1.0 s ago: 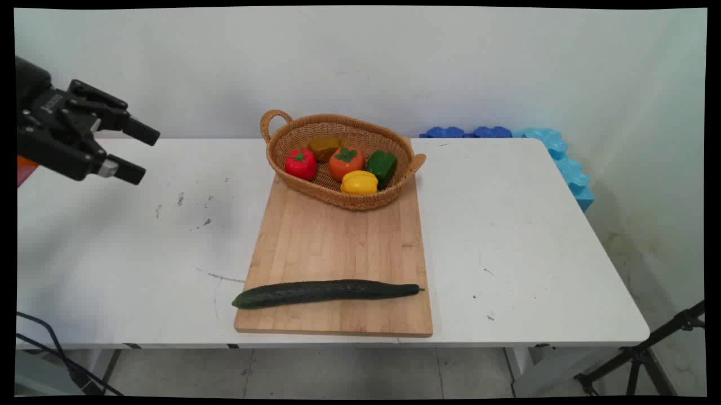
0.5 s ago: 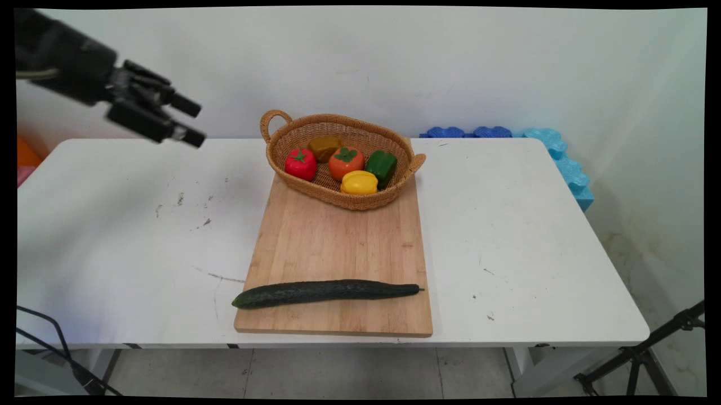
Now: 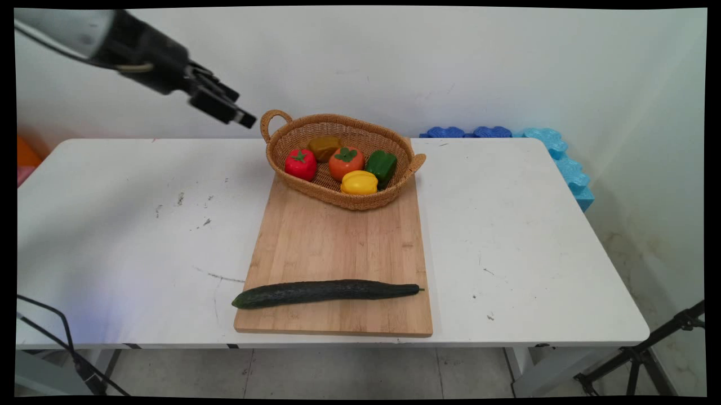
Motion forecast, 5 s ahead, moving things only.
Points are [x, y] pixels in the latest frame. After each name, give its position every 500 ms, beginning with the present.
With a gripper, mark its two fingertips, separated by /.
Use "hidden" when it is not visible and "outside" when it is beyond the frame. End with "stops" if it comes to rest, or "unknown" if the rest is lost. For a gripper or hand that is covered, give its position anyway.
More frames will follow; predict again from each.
brown potato: [324, 149] [324, 149] [324, 149] [324, 149] [324, 149] [324, 149] [322, 127] [322, 112] [330, 148] [339, 184] [345, 218]
black robot gripper: [251, 123]/[254, 117] [286, 123]/[284, 118] [312, 133]/[310, 127] [328, 147]/[325, 139] [334, 152]/[330, 143] [334, 153]/[331, 144] [335, 133]/[331, 124] [336, 120]/[333, 112] [341, 157]/[341, 148] [347, 195]/[349, 183] [352, 230]/[355, 217]

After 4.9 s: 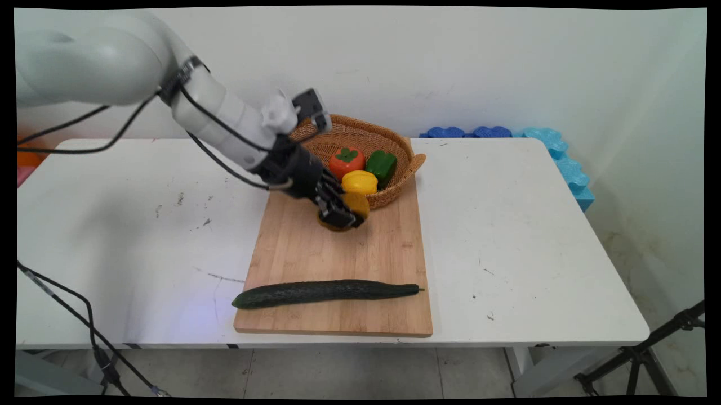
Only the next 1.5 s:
brown potato: [345, 211] [346, 236] [347, 243] [350, 246]
black robot gripper: [351, 223]/[355, 210] [353, 248]/[356, 234] [353, 258]/[357, 241] [354, 262]/[359, 242]

